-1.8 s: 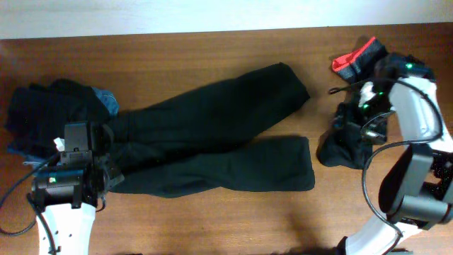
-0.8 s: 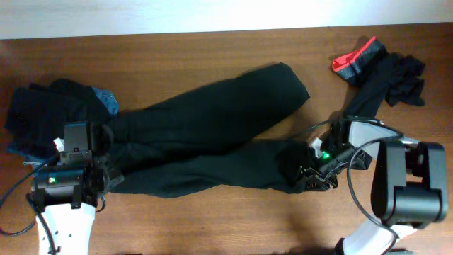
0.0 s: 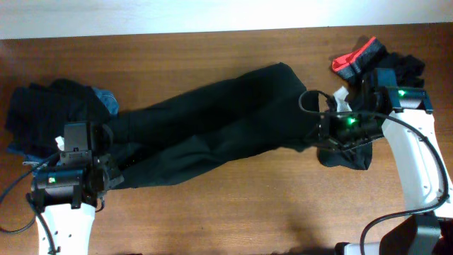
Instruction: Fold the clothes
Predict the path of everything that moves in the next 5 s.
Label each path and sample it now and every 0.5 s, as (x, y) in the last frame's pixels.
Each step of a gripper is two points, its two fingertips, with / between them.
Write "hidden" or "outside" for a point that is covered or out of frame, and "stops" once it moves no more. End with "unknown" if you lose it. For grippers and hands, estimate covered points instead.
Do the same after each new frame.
black trousers: (214, 127) (216, 115) (215, 114) (215, 114) (222, 112) (230, 110) (239, 108) stops
robot's left gripper: (95, 181)/(95, 181) (96, 157)/(96, 156) (109, 126)/(111, 125) (114, 106)/(120, 103) (136, 105)/(142, 104) (136, 122)/(142, 121) (148, 122)/(155, 121) (157, 131)/(162, 131) stops
robot's right gripper: (304, 140)/(305, 141) (311, 102)/(312, 103) (305, 94)/(307, 95) (313, 101)/(314, 101) (354, 121)/(355, 122) (329, 67)/(337, 72) (318, 81)/(345, 91) (308, 102)/(327, 113) (302, 115)/(314, 128) (318, 111)/(323, 114) (305, 109)/(318, 122)

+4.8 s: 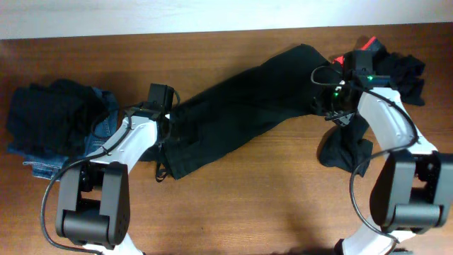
robot's right gripper: (312, 104)/(327, 115) (309, 116)/(310, 117) (337, 116)/(337, 116) (325, 64)/(325, 64) (308, 76)/(337, 78) (337, 90)/(367, 91) (335, 98)/(356, 112) (323, 103)/(347, 96) (328, 115)/(354, 106) (329, 122)/(351, 115) (342, 123)/(342, 123)

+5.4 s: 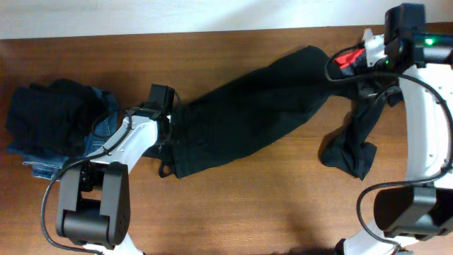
black trousers: (246, 110) (246, 110) (244, 110) (244, 110) (244, 110) (243, 110) (239, 111) (235, 113) stops
robot's left gripper: (156, 136)/(167, 135) (155, 141)/(166, 140) (157, 140)/(164, 140) (152, 100)/(180, 102) (168, 111)/(181, 113) (167, 118)/(167, 118) (150, 126)/(150, 126) (148, 128)/(148, 128) stops
robot's right gripper: (366, 87)/(366, 87) (358, 80)/(358, 80) (353, 68)/(353, 68) (349, 74)/(349, 74) (350, 78)/(350, 78) (352, 73)/(353, 73) (342, 63)/(343, 62) (343, 80)/(343, 80) (349, 75)/(350, 75) (345, 83)/(345, 83) (337, 80)/(339, 80)

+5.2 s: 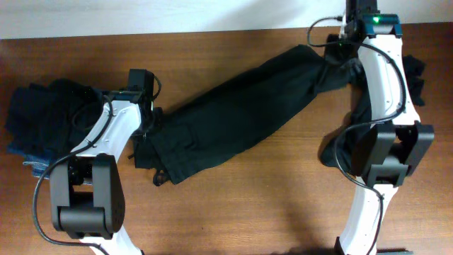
robot's right gripper: (335, 58)/(339, 59) (312, 60)/(343, 63) (339, 68)/(366, 74) (332, 93)/(340, 97) (314, 113)/(314, 113) (315, 82)/(315, 83) (319, 83)/(324, 85) (358, 97)/(373, 116) (336, 93)/(348, 113) (339, 104)/(340, 105) (367, 78)/(367, 79)

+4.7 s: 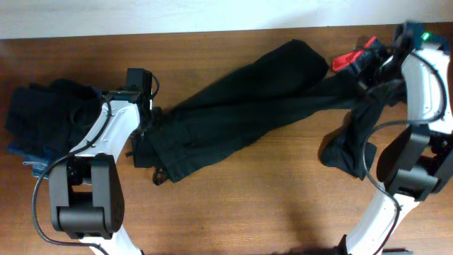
black trousers: (239, 109) (237, 108) (236, 110) (235, 111) (233, 110) (228, 106) (223, 102) (221, 104) (218, 105) stops
robot's left gripper: (143, 125)/(143, 125) (145, 129)/(145, 129) (142, 130)/(142, 130) (141, 130)/(141, 130) (140, 130)/(140, 130) (140, 130)/(140, 130) (140, 130)/(140, 130) (140, 131)/(140, 131) (139, 133)/(139, 133) (139, 137)/(139, 137) (139, 138)/(139, 138)
robot's right gripper: (359, 95)/(360, 96) (353, 71)/(354, 71) (345, 91)/(346, 91) (331, 102)/(333, 102) (322, 87)/(323, 88) (307, 47)/(314, 64) (316, 64)/(326, 78) (293, 71)/(296, 73) (276, 37)/(276, 37) (253, 29)/(280, 37) (261, 27)/(286, 37)

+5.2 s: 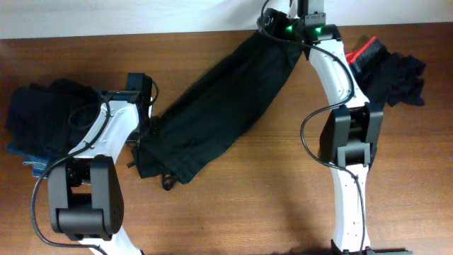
black trousers: (215, 106) (213, 106) (216, 105) (217, 105) (217, 105) (217, 105) (220, 109) (223, 113) (226, 118) (229, 124) (231, 123)
robot's left gripper: (139, 138)/(139, 138) (139, 139)/(139, 139) (136, 130)/(137, 130) (127, 106)/(136, 106) (150, 109)/(156, 109) (167, 113)/(172, 113) (170, 115)/(175, 116) (169, 124)/(175, 125) (169, 125)/(174, 126) (172, 132)/(172, 132) (159, 118)/(169, 117)
robot's right gripper: (255, 19)/(279, 28) (233, 35)/(257, 40) (270, 16)/(292, 27) (295, 48)/(309, 53) (277, 32)/(277, 32) (290, 30)/(290, 30) (294, 53)/(294, 53) (273, 64)/(273, 64) (299, 99)/(299, 99) (302, 89)/(302, 89) (302, 60)/(330, 65)

